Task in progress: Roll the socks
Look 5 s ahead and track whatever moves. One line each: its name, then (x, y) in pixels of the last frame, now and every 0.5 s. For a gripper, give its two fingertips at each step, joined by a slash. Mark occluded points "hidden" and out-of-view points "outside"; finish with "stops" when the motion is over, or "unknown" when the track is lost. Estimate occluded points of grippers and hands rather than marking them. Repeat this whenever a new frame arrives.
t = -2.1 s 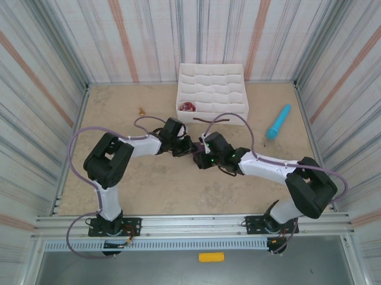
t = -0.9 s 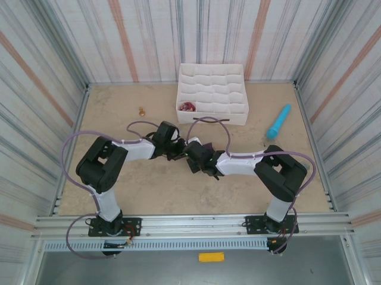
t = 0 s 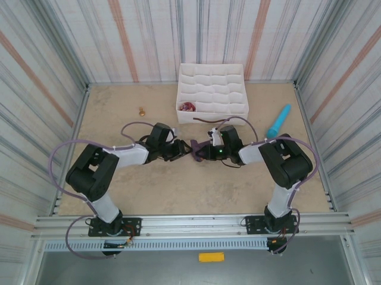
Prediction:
purple socks: (200, 149) (202, 150) (202, 150) (200, 152) (194, 158) (192, 158) (192, 158) (192, 157) (192, 155) (195, 153) (199, 152)
robot's left gripper: (185, 154)/(192, 150) (189, 152)/(196, 148) (195, 149)/(199, 147) (193, 152)/(195, 150) (185, 158)/(188, 156) (184, 159)/(187, 157) (183, 159)/(186, 157) (181, 159)/(186, 156) (178, 158)/(186, 153) (180, 158)/(188, 154) (188, 153)/(196, 149)
robot's right gripper: (197, 154)/(198, 154) (200, 154)/(201, 155) (201, 153)/(202, 155) (201, 154)/(208, 157) (189, 162)/(200, 156) (184, 167)/(191, 160) (185, 167)/(191, 161) (188, 163)/(189, 162) (192, 158)/(192, 158) (198, 155)/(198, 155) (203, 154)/(203, 154)

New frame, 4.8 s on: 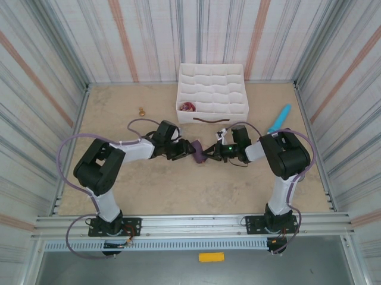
purple socks: (198, 152) (199, 152) (196, 154) (192, 156) (192, 157) (192, 157) (196, 157) (202, 157) stops
robot's left gripper: (186, 155)/(195, 151) (193, 150)/(198, 148) (191, 151)/(193, 150) (187, 155)/(189, 154) (187, 155)/(189, 154) (184, 157)/(191, 154) (185, 157)/(193, 153) (191, 157)/(199, 154) (200, 155)/(207, 152) (205, 152)/(207, 151) (203, 153)/(205, 152)
robot's right gripper: (202, 154)/(203, 154) (202, 154)/(203, 155) (196, 156)/(205, 155) (192, 161)/(202, 159) (188, 161)/(199, 159) (192, 161)/(195, 160) (199, 161)/(200, 161) (205, 161)/(206, 162) (208, 160)/(209, 161) (209, 159)/(209, 160) (212, 157)/(216, 162)

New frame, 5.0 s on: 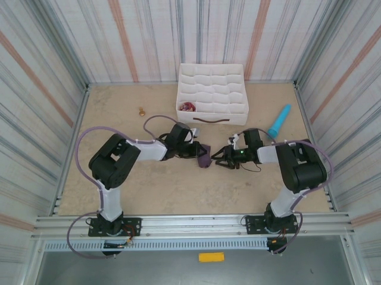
purple socks: (204, 156) (198, 148) (193, 141) (191, 144) (194, 135) (204, 129) (205, 126) (205, 124) (205, 127) (204, 129) (204, 131)
white divided organizer box: (212, 95) (212, 95) (212, 95) (213, 95) (211, 108) (208, 115) stops
red patterned sock roll: (188, 107) (188, 107) (188, 107) (188, 107) (186, 123) (184, 134) (184, 134) (184, 134) hidden hidden hidden
robot's left gripper: (203, 153)/(205, 152) (197, 144)/(200, 145) (193, 136)/(196, 139) (191, 139)/(193, 142) (195, 131)/(197, 134) (204, 125)/(205, 127) (206, 119)/(207, 121) (205, 117)/(207, 119) (205, 124)/(206, 126) (204, 127)/(207, 130) (201, 127)/(205, 132)
robot's right gripper: (212, 157)/(216, 162) (231, 123)/(240, 129) (248, 107)/(257, 111) (246, 114)/(246, 114) (246, 127)/(247, 127) (246, 132)/(246, 132) stops

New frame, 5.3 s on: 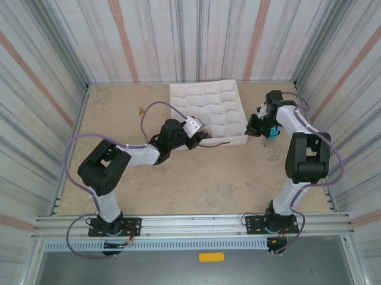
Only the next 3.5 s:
purple socks: (204, 133) (202, 129) (201, 120) stops
white divided organizer box: (208, 115) (209, 112) (210, 104) stops
robot's left gripper: (199, 125)/(207, 134) (196, 122)/(205, 132) (187, 123)/(201, 135) (158, 121)/(176, 129) (126, 127)/(145, 130) (122, 132)/(140, 135) (119, 133)/(138, 135) (118, 133)/(138, 134)
robot's right gripper: (245, 133)/(246, 133) (244, 133)/(244, 133) (241, 119)/(247, 124) (240, 115)/(257, 124) (250, 121)/(270, 127) (249, 130)/(269, 129) (250, 137)/(271, 136) (256, 129)/(275, 131)

